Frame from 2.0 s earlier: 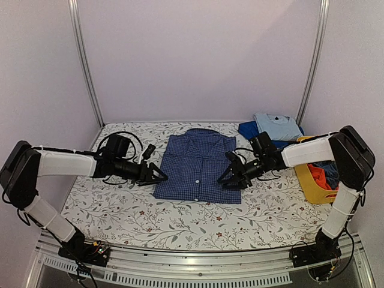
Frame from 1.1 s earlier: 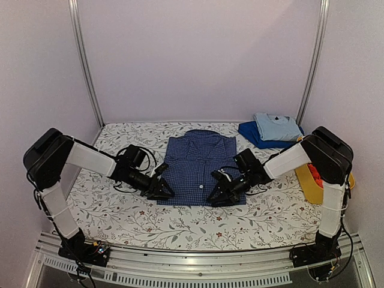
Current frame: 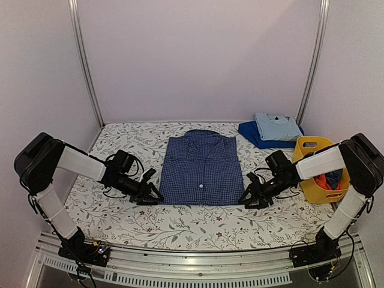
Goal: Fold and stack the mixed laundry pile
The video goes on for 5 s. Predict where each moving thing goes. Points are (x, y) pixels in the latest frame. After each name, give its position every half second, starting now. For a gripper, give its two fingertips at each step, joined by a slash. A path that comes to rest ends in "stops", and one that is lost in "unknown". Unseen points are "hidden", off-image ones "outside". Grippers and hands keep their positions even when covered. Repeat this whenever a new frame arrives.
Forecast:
blue checked button-up shirt: (202, 170) (202, 170) (203, 174) (204, 180) (202, 168) (200, 175) (196, 198) (196, 205) (196, 195) stops
robot's left gripper: (158, 203)/(163, 200) (159, 203)/(163, 201) (162, 209)/(162, 209) (156, 190)/(156, 190) (164, 151)/(164, 151) (172, 162)/(172, 162) (153, 208)/(153, 208) (151, 184)/(151, 184) (155, 167)/(155, 167) (154, 171)/(157, 169) (161, 155)/(168, 152)
robot's right gripper: (239, 203)/(246, 207) (241, 202)/(244, 204) (244, 209)/(244, 209) (247, 200)/(247, 200) (241, 159)/(241, 159) (235, 167)/(235, 167) (236, 208)/(236, 208) (239, 192)/(240, 192) (239, 172)/(239, 172) (234, 170)/(238, 174) (236, 154)/(240, 159)

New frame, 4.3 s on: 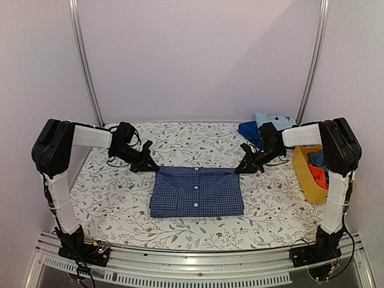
robot's left gripper: (158, 169)/(158, 169) (145, 157)/(152, 152) (178, 174)/(185, 170) (161, 163)/(168, 157) (173, 195)/(180, 192) (159, 188)/(170, 185) (204, 174)/(216, 190) (226, 210)/(228, 220) (230, 206)/(230, 206) (232, 200)/(232, 200) (229, 202)/(229, 202)
robot's right gripper: (236, 172)/(236, 172) (239, 154)/(245, 160) (212, 165)/(216, 171) (215, 159)/(219, 168) (205, 184)/(209, 192) (222, 198)/(225, 207) (243, 180)/(247, 190) (247, 192)/(253, 204) (245, 192)/(251, 206) (233, 187)/(237, 199) (225, 185)/(227, 195)

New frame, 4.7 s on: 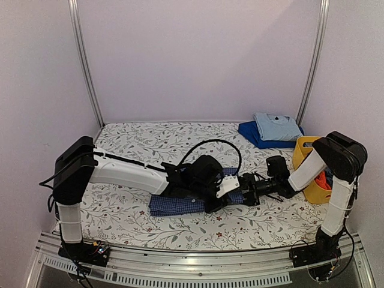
blue checked button-up shirt: (196, 191) (195, 191) (195, 191) (212, 179) (255, 154) (288, 130) (278, 134) (244, 156) (211, 177) (197, 187) (193, 192)
robot's left gripper: (230, 202)/(230, 202) (228, 203)/(228, 203) (223, 194)/(227, 205) (178, 156)/(195, 166) (159, 154)/(177, 158) (150, 152)/(169, 153) (142, 153)/(161, 152) (125, 165)/(141, 158) (132, 181)/(145, 173) (154, 198)/(160, 195) (161, 179)/(163, 178)
robot's right gripper: (229, 189)/(232, 200) (222, 183)/(224, 192) (221, 183)/(221, 184) (236, 169)/(237, 169) (270, 132)/(271, 132) (310, 106)/(310, 106) (242, 139)/(242, 139) (176, 186)/(180, 183) (178, 154)/(183, 154) (206, 164)/(212, 164) (206, 197)/(213, 196)

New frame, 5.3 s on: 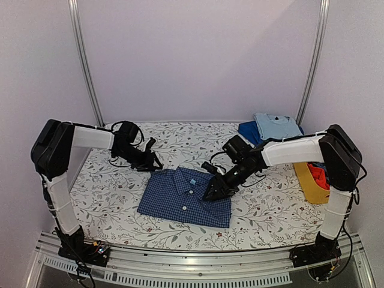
blue checked button-up shirt: (186, 197) (186, 197) (186, 197) (186, 197) (186, 197) (186, 197) (186, 197) (186, 197) (184, 195) (183, 189) (182, 185)
robot's left gripper: (155, 170)/(162, 168) (148, 172)/(154, 170) (153, 178)/(158, 176) (154, 172)/(158, 172) (154, 176)/(160, 176) (155, 174)/(159, 174) (153, 175)/(159, 176) (155, 175)/(155, 175) (148, 170)/(148, 170) (147, 175)/(147, 175) (144, 156)/(153, 157)
robot's right gripper: (204, 199)/(211, 199) (222, 178)/(230, 180) (221, 190)/(228, 191) (223, 191)/(226, 191) (225, 192)/(226, 192) (226, 194)/(227, 194) (226, 194)/(226, 194) (226, 193)/(227, 193) (227, 184)/(227, 184) (223, 182)/(223, 182) (220, 173)/(231, 175)

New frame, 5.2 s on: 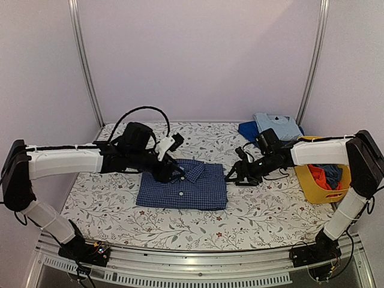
blue checked button-up shirt: (182, 185) (183, 185) (183, 184) (183, 182) (183, 182) (189, 172) (206, 148) (228, 134) (252, 123) (263, 115) (272, 122)
robot's left gripper: (176, 165)/(184, 174) (205, 205)/(207, 217) (211, 203)/(211, 203) (212, 194)/(212, 194) (212, 194)/(212, 194) (209, 181)/(213, 194) (173, 157)/(189, 173) (172, 162)/(189, 176) stops
robot's right gripper: (226, 180)/(236, 184) (233, 189)/(241, 196) (230, 186)/(240, 198) (219, 179)/(226, 193) (211, 177)/(216, 189) (208, 171)/(209, 172) (226, 130)/(227, 130) (248, 128)/(249, 128) (269, 107)/(269, 107) (282, 93)/(283, 93) (298, 108)/(299, 109)

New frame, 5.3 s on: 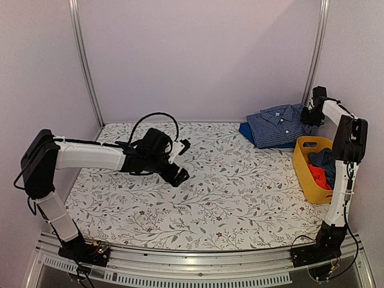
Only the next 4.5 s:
dark teal-blue T-shirt: (326, 166) (326, 166) (326, 166) (326, 168) (326, 167) (326, 152) (299, 111) (229, 93) (187, 170) (193, 175)
robot's left gripper: (172, 163)/(188, 177) (164, 157)/(181, 168) (158, 133)/(177, 136) (162, 137)/(180, 140) (162, 140)/(180, 143) (159, 138)/(177, 141) (150, 133)/(168, 132) (134, 130)/(152, 125) (115, 134)/(132, 126) (133, 160)/(148, 154)
robot's right gripper: (304, 121)/(305, 122) (296, 114)/(311, 121) (309, 97)/(325, 105) (311, 155)/(326, 165) (318, 154)/(332, 163) (330, 139)/(331, 139) (320, 60)/(320, 60) (225, 27)/(225, 27) (232, 115)/(239, 123) (230, 143)/(241, 147)

